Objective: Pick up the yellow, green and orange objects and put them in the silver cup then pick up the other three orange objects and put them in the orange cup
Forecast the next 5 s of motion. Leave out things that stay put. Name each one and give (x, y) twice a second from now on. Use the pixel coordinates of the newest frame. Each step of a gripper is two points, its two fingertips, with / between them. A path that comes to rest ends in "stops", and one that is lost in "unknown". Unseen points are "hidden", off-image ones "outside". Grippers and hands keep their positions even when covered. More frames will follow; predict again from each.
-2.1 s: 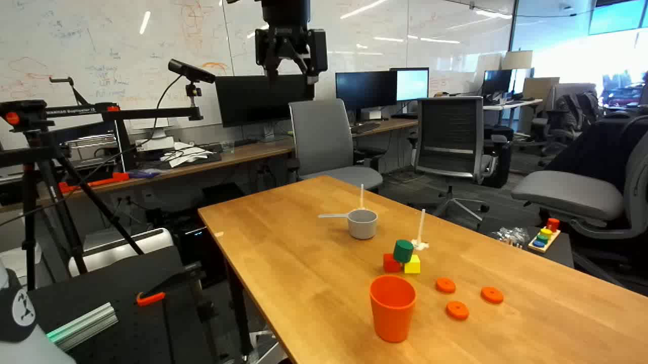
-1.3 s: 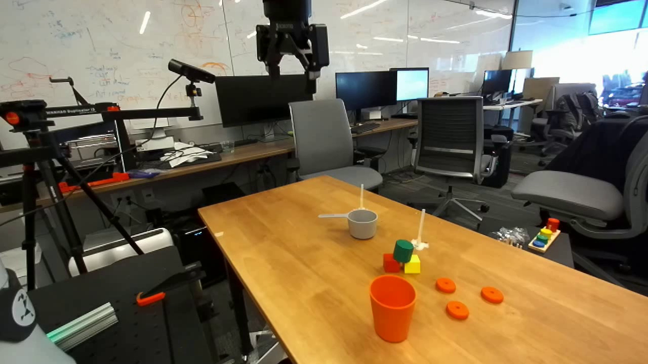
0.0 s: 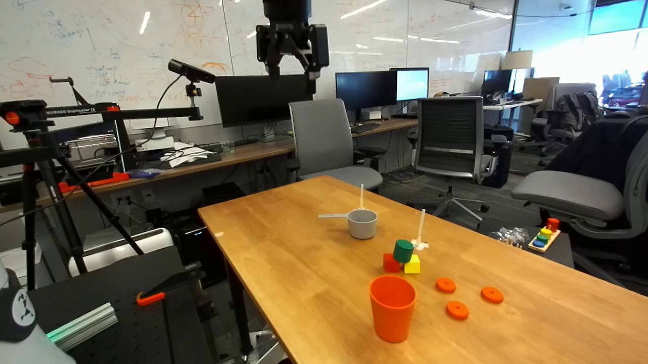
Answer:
gripper: (311, 94)/(278, 88) (336, 112)/(301, 105) (389, 153)/(352, 143) (391, 170)/(355, 158) (389, 229)/(356, 211) (385, 244)/(363, 219) (384, 245)/(366, 218) (399, 251)/(379, 224) (405, 259)/(386, 232) (406, 261)/(387, 235) (405, 255)/(396, 243)

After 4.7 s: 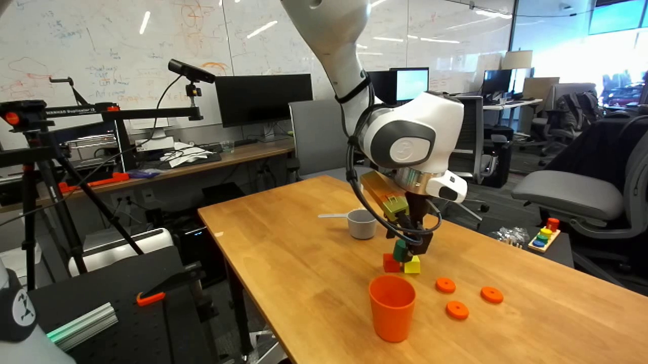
green cylinder block: (403, 251) (404, 242) (377, 210) (359, 207) (361, 217) (364, 227) (364, 227) (364, 227) (364, 227) hidden hidden
gripper: (406, 261)/(390, 239) (406, 252)/(397, 241) (377, 219)/(369, 210) (358, 214)/(351, 205) (366, 221)/(355, 207) (366, 218)/(343, 200) (355, 216)/(329, 196) (370, 227)/(336, 213) (377, 229)/(342, 218) (373, 249)/(338, 235) (369, 262)/(335, 246)

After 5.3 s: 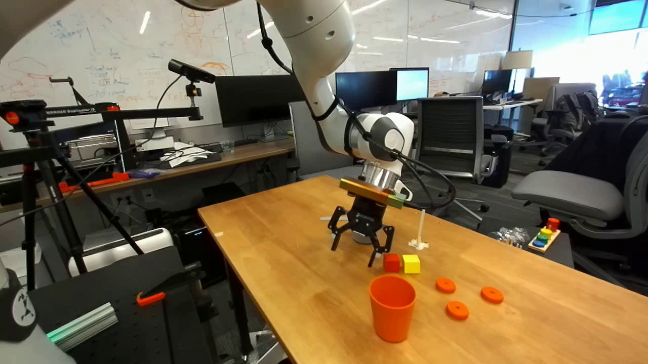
gripper: (369, 266)/(335, 252) (382, 262)/(347, 250) (387, 259)/(352, 247) (390, 240)/(353, 230) (429, 199)/(385, 197) (449, 198)/(402, 197) (439, 210)/(394, 209) (435, 230)/(391, 228) (433, 252)/(390, 249) (431, 256)/(390, 254) (432, 258)/(391, 256)

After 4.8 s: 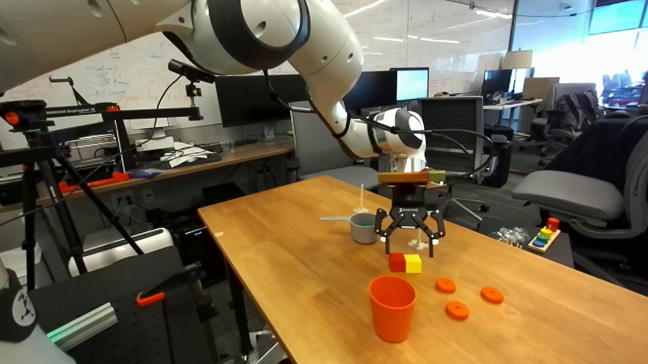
red-orange cube: (397, 263) (397, 263) (398, 262) (398, 262) (398, 262) (398, 262) (396, 240) (393, 207) (379, 208) (364, 217) (358, 220)
yellow cube: (413, 264) (413, 264) (414, 264) (414, 264) (414, 264) (413, 263) (410, 241) (406, 208) (392, 208) (377, 217) (372, 219)
gripper: (431, 257)/(391, 255) (433, 259)/(392, 257) (432, 259)/(393, 256) (428, 261)/(389, 256) (425, 263)/(386, 257) (422, 264)/(391, 259) (429, 248)/(398, 244) (421, 205)/(392, 202) (389, 202)/(364, 199) (378, 212)/(353, 206) (384, 209)/(353, 203)

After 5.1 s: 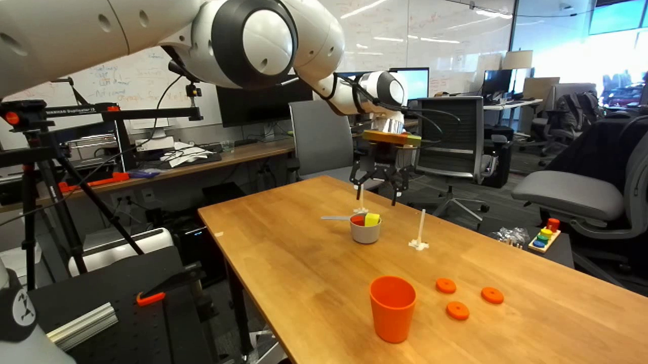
gripper: (392, 206)/(359, 201) (457, 181)/(415, 183) (472, 187)/(427, 188) (478, 224)/(430, 219) (493, 261)/(442, 248) (514, 270)/(463, 257) (521, 267)/(471, 255) (527, 288)/(475, 272) (521, 303)/(469, 285) (517, 308)/(467, 289) (518, 308)/(467, 289)

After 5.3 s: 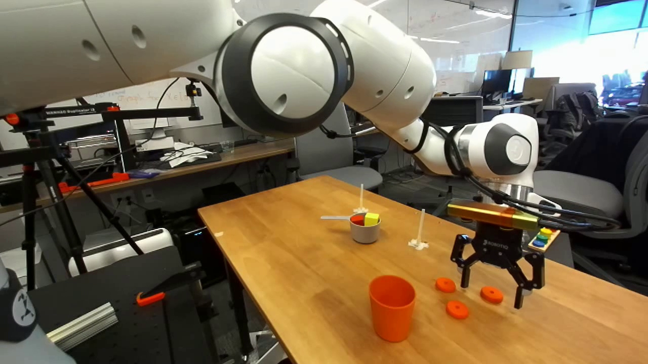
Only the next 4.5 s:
gripper: (518, 308)/(467, 290) (509, 305)/(479, 294) (496, 303)/(492, 301) (511, 305)/(482, 294) (541, 289)/(487, 273) (537, 293)/(484, 276) (529, 297)/(479, 279) (529, 296)/(478, 279) (522, 303)/(489, 290) (525, 311)/(478, 291)

